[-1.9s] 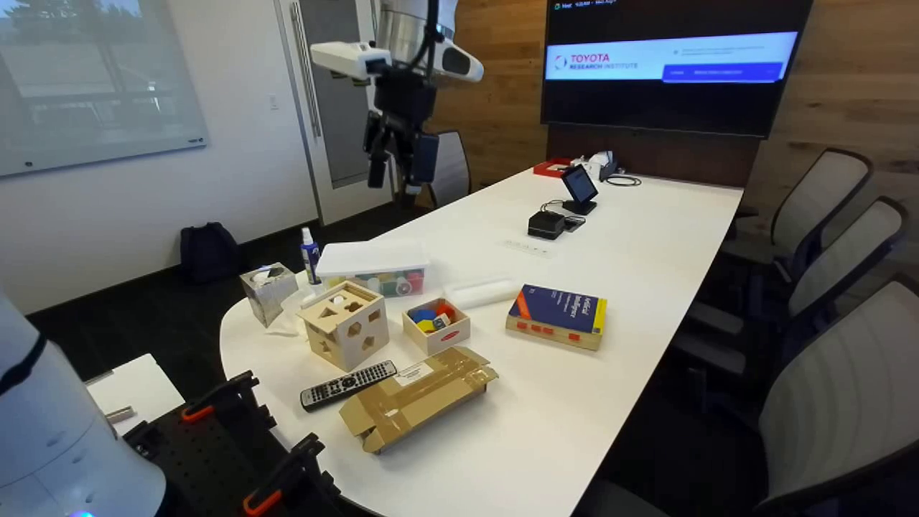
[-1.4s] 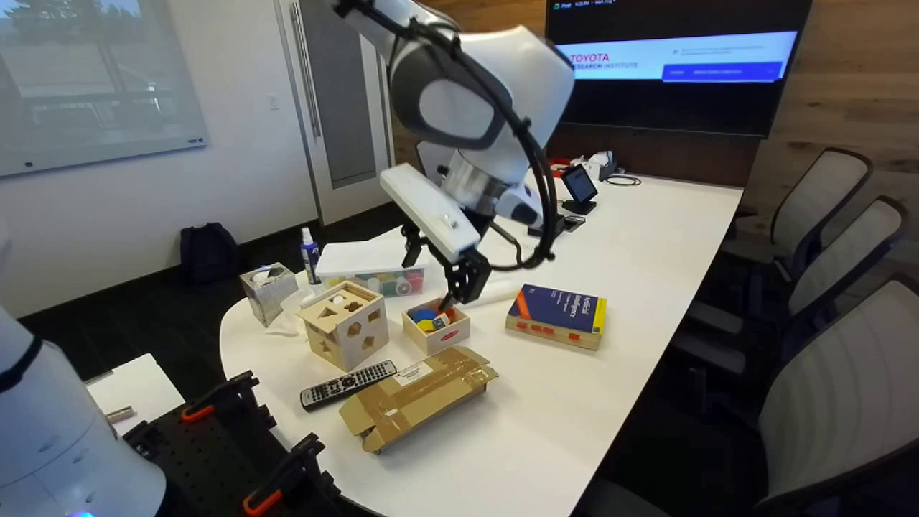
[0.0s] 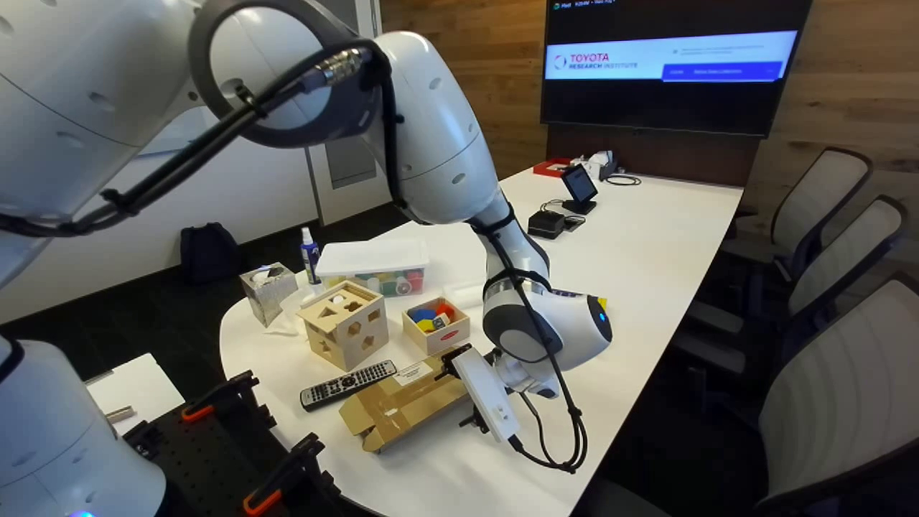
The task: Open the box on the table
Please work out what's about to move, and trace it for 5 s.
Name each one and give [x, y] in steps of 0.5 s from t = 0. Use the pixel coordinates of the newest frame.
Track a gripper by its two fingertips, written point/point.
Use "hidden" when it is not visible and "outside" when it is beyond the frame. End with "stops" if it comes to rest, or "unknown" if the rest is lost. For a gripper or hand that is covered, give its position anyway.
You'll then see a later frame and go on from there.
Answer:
brown cardboard box: [418, 398] [418, 398] [417, 398] [414, 394] [415, 387] [411, 380] [404, 376] [394, 375] [386, 376] [383, 376] [378, 375]
gripper: [462, 423]/[439, 383] [459, 418]/[438, 380] [451, 405]/[442, 389] [445, 371]/[443, 369] [437, 341]/[435, 339] [427, 332]/[425, 330] [412, 326]/[410, 324] [396, 319]/[394, 318] [379, 320]/[377, 318] [366, 323]/[349, 314] [363, 332]/[329, 309]

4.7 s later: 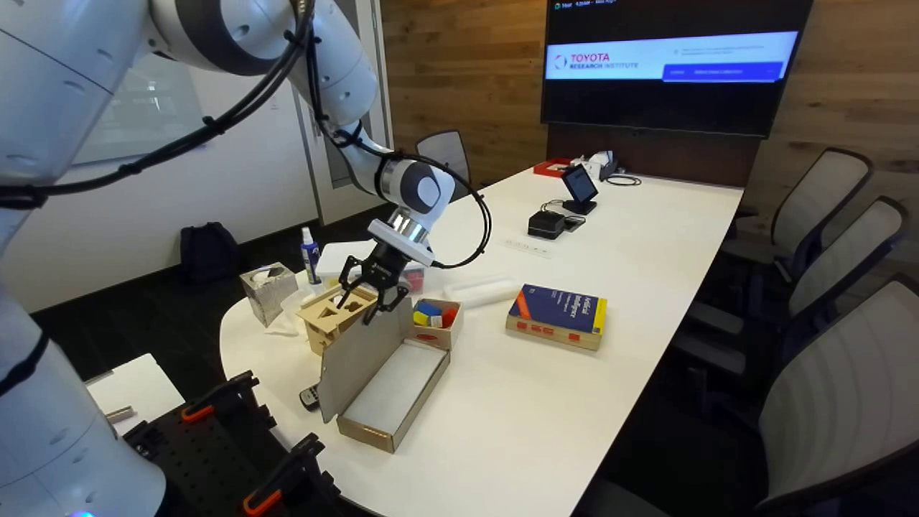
brown cardboard box: [383, 376] [375, 375] [370, 381] [373, 387] [382, 392] [391, 397] [398, 400] [413, 402] [416, 397] stops
gripper: [365, 324]/[340, 310] [357, 337]/[325, 315] [347, 348]/[319, 327] [354, 361]/[327, 344] [368, 374]/[341, 358] [374, 375]/[346, 359] [382, 376]/[355, 358] [399, 374]/[371, 356] [412, 350]/[381, 331] [426, 338]/[389, 316] [441, 344]/[405, 319]

